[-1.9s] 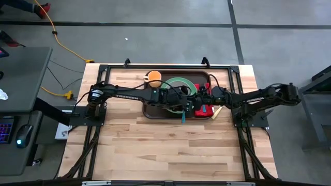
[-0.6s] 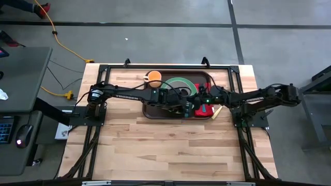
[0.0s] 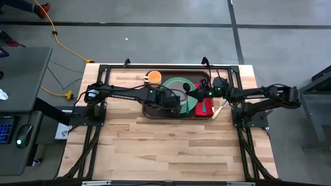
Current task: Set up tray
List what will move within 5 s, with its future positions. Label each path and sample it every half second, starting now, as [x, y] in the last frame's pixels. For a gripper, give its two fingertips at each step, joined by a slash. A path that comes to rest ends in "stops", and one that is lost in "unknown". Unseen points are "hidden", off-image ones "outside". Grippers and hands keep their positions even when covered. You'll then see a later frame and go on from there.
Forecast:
spoon with teal handle: [187, 98] [195, 91] [202, 90] [205, 89] [206, 89] [203, 92] [202, 95] stops
robot's left gripper: [167, 106]/[170, 107] [158, 97]/[161, 98] [156, 90]/[159, 91] [151, 87]/[154, 89] [149, 85]/[152, 87] stops
robot's right gripper: [185, 94]/[185, 94] [194, 85]/[194, 85] [201, 85]/[201, 85] [204, 84]/[204, 84] [205, 85]/[205, 85] [202, 88]/[202, 88] [200, 91]/[200, 91] stops

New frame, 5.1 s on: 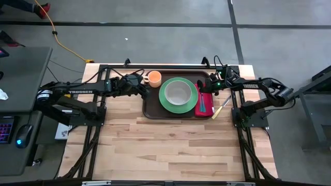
robot's right gripper: [199, 91]/[199, 91] [198, 91]/[198, 91] [197, 92]/[197, 92] [198, 93]/[198, 93] [198, 94]/[198, 94] [199, 97]/[199, 97] [199, 98]/[199, 98] [198, 95]/[198, 95] [205, 94]/[205, 94] [205, 95]/[205, 95] [203, 97]/[203, 97]

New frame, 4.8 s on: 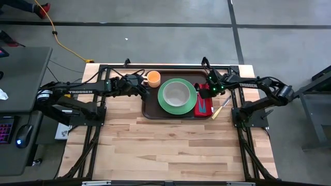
robot's left gripper: [149, 87]/[151, 88] [149, 87]/[151, 88] [149, 87]/[151, 88] [149, 87]/[151, 88] [149, 87]/[151, 89] [149, 87]/[151, 89] [149, 87]/[151, 89] [147, 89]/[149, 91] [142, 90]/[144, 91] [143, 88]/[144, 90] [139, 86]/[140, 88]
robot's right gripper: [203, 97]/[203, 97] [203, 96]/[203, 96] [203, 96]/[203, 96] [202, 97]/[202, 97] [202, 96]/[202, 96] [202, 94]/[202, 94] [216, 94]/[216, 94] [224, 103]/[224, 103] stops

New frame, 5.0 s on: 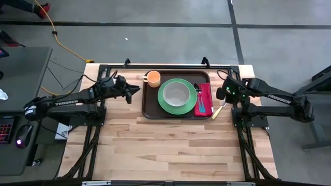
robot's left gripper: [139, 86]/[140, 88] [140, 92]/[141, 94] [140, 95]/[141, 97] [140, 96]/[140, 98] [139, 96]/[140, 98] stops
robot's right gripper: [225, 102]/[225, 102] [225, 108]/[225, 108] [224, 108]/[225, 108] [221, 109]/[227, 110] [221, 106]/[226, 108] [215, 110]/[219, 113] [218, 109]/[222, 112] [218, 111]/[223, 112] [217, 114]/[222, 116] [217, 110]/[222, 111] [218, 105]/[223, 106]

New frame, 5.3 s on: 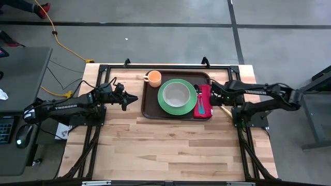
knife with cream handle: [221, 107] [222, 107] [222, 107] [223, 107] [224, 107] [221, 105] [221, 103] [218, 97] [211, 94] [205, 97] [205, 99]
robot's right gripper: [220, 106]/[225, 106] [222, 106]/[227, 106] [221, 110]/[225, 109] [221, 110]/[225, 110] [221, 109]/[223, 109] [220, 107]/[221, 107] [221, 106]/[221, 106] [217, 97]/[217, 97] [208, 93]/[209, 93] [204, 98]/[204, 98] [203, 101]/[204, 101]

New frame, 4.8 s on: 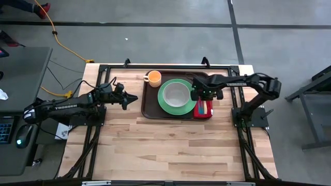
robot's right gripper: [203, 100]/[204, 100] [204, 101]/[205, 101] [204, 101]/[205, 101] [205, 101]/[205, 101] [204, 101]/[207, 101] [202, 103]/[206, 103] [200, 95]/[204, 95] [194, 89]/[197, 88] [197, 94]/[201, 93] [201, 102]/[204, 100] [200, 106]/[203, 104]

